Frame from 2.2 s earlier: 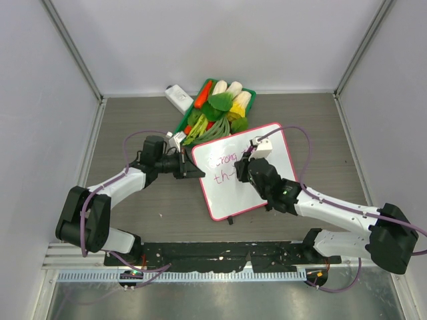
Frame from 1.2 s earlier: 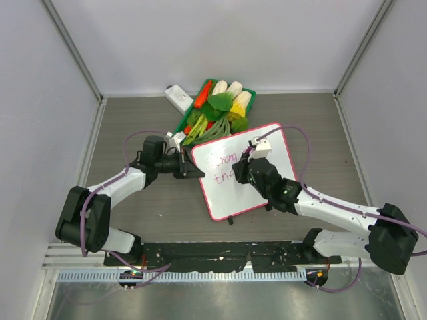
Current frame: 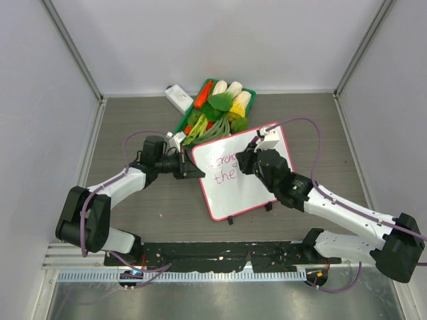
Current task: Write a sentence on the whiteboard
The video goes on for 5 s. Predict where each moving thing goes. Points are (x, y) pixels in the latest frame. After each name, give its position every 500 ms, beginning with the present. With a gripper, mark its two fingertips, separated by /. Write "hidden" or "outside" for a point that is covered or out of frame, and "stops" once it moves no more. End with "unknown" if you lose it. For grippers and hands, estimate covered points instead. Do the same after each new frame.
marker with magenta cap: (246, 151) (260, 148) (261, 151) (261, 151) (260, 152) (259, 153) (258, 155) (259, 157) (258, 159) (259, 157) (262, 154)
robot's right gripper: (238, 154)/(241, 154) (249, 151)/(252, 151) (250, 155)/(253, 155) (251, 155)/(254, 155) (252, 155)/(254, 155) (251, 157)/(254, 157) (250, 159)/(253, 159) (252, 161)/(255, 161) (251, 163)/(254, 163) (249, 162)/(252, 162) (254, 157)/(257, 157)

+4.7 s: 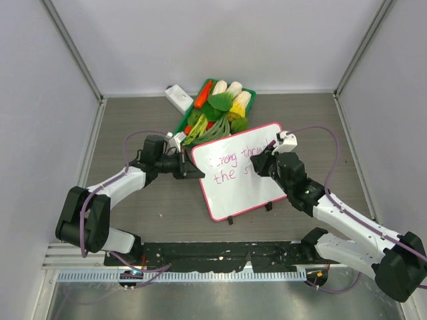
robot's right gripper: (252, 157)/(255, 157) (253, 158)/(256, 158) (256, 158)/(258, 158) (257, 157)/(260, 158) (258, 154)/(261, 154) (257, 154)/(260, 155) (258, 159)/(261, 159) (259, 162)/(262, 162) (260, 161)/(263, 161) (260, 157)/(263, 157) (257, 156)/(259, 156)

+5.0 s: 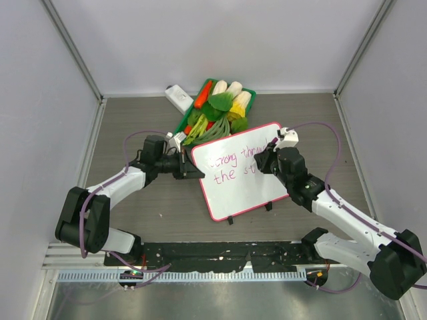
marker with magenta cap: (265, 151) (268, 151) (271, 150) (270, 151) (270, 152) (272, 155) (273, 152) (271, 150) stops
robot's right gripper: (257, 156)/(259, 156) (260, 153)/(263, 153) (263, 154)/(266, 154) (262, 155)/(265, 156) (262, 156)/(264, 157) (264, 161)/(267, 161) (266, 157)/(269, 157) (263, 155)/(266, 155) (262, 154)/(265, 154) (265, 151)/(268, 151) (265, 151)/(268, 151)

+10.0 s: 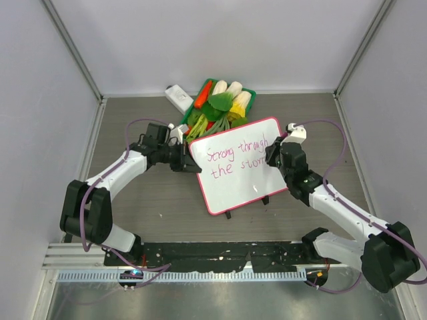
marker with magenta cap: (275, 146) (276, 146) (277, 149) (277, 145) (278, 147) (280, 150) (283, 150) (285, 152) (290, 161) (290, 182) (280, 196)
robot's left gripper: (199, 171)/(200, 171) (199, 171)/(200, 171) (199, 171)/(200, 171) (199, 171)/(200, 171) (199, 171)/(200, 171) (199, 171)/(200, 171) (199, 171)/(200, 171) (199, 171)/(200, 171) (183, 169)/(198, 169) (177, 158)/(195, 158) (179, 151)/(195, 150)
robot's right gripper: (268, 148)/(271, 149) (269, 149)/(272, 149) (270, 152)/(273, 153) (272, 147)/(274, 147) (273, 150)/(276, 151) (275, 153)/(278, 154) (274, 152)/(277, 153) (279, 151)/(282, 152) (278, 161)/(281, 162) (282, 183)/(284, 184) (272, 203)/(274, 205)

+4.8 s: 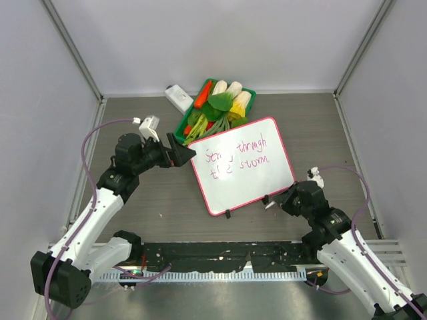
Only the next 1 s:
robot's right gripper: (274, 199)/(276, 200) (269, 203)/(276, 208) (265, 197)/(279, 207)

